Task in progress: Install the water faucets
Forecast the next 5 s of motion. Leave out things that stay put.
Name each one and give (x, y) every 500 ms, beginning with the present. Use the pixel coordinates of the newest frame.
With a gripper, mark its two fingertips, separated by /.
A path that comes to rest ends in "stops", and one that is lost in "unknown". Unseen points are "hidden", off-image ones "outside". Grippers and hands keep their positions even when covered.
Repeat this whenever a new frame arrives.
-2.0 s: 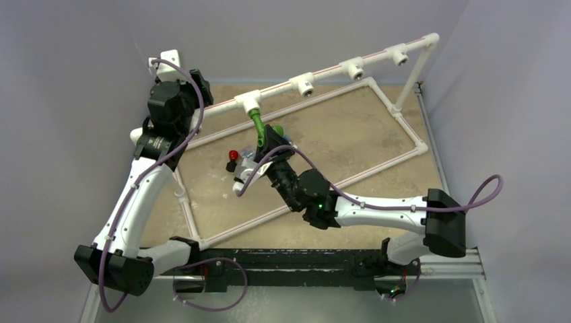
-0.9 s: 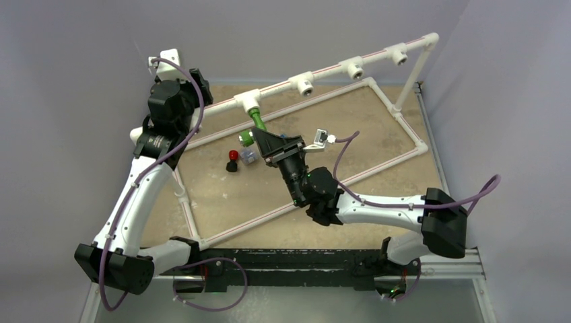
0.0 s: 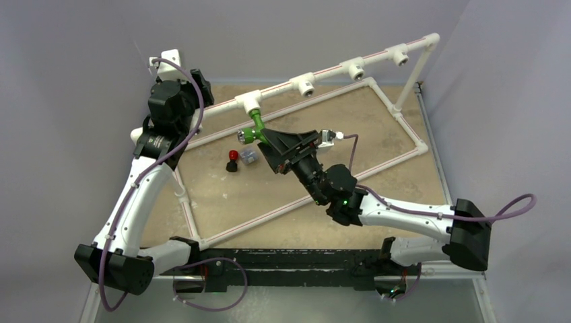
robot's right gripper: (263, 129)/(260, 142) (272, 145)/(282, 146) (271, 148)/(295, 125) (258, 150)/(273, 127) (252, 133)/(265, 120) (254, 128)/(255, 126) (253, 126)/(261, 123) (258, 123)/(263, 125) (259, 124)/(259, 128) (260, 134)/(263, 144) (269, 145)/(282, 144)

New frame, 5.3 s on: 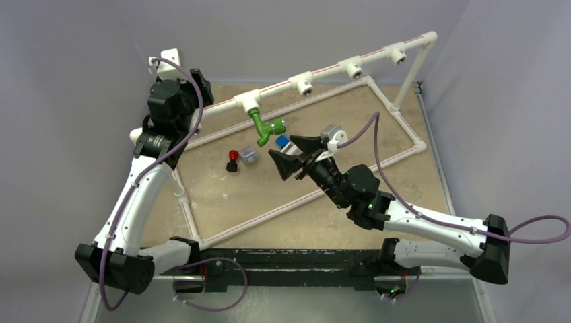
robot's right gripper: (270, 149)/(289, 136) (273, 152)/(289, 128) (264, 146)/(270, 129) (255, 132)/(258, 122) (258, 127)/(261, 122) (252, 127)/(259, 124) (255, 128)/(259, 128) (255, 126)/(256, 129) (259, 126)/(265, 132) (265, 132)/(283, 127) (264, 152)/(283, 126)

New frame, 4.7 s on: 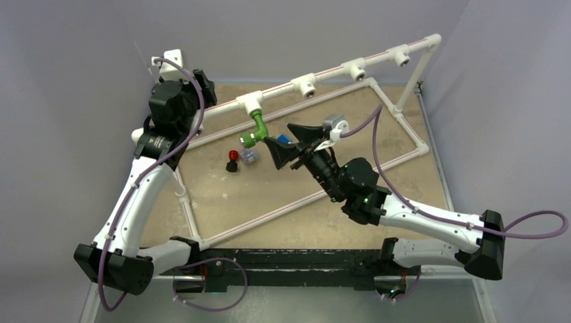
robot's left gripper: (194, 86)/(213, 83) (194, 86)/(213, 83) (194, 86)/(213, 83) (194, 85)/(213, 83) (194, 86)/(213, 83) (194, 86)/(213, 83) (194, 85)/(213, 83) (194, 85)/(213, 83) (195, 86)/(214, 83) (198, 79)/(219, 78) (187, 60)/(211, 61)
robot's right gripper: (266, 136)/(287, 124) (262, 154)/(276, 129) (260, 142)/(261, 127) (253, 134)/(253, 126) (253, 134)/(254, 127) (247, 139)/(256, 127) (258, 122)/(259, 121) (265, 121)/(272, 119) (287, 134)/(321, 124) (331, 152)/(360, 151) (355, 146)/(381, 152)

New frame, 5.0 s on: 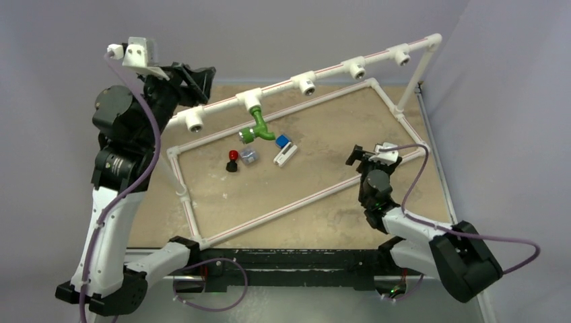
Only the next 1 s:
robot's left gripper: (187, 62)/(210, 64) (197, 103)/(217, 110) (200, 127)/(218, 134)

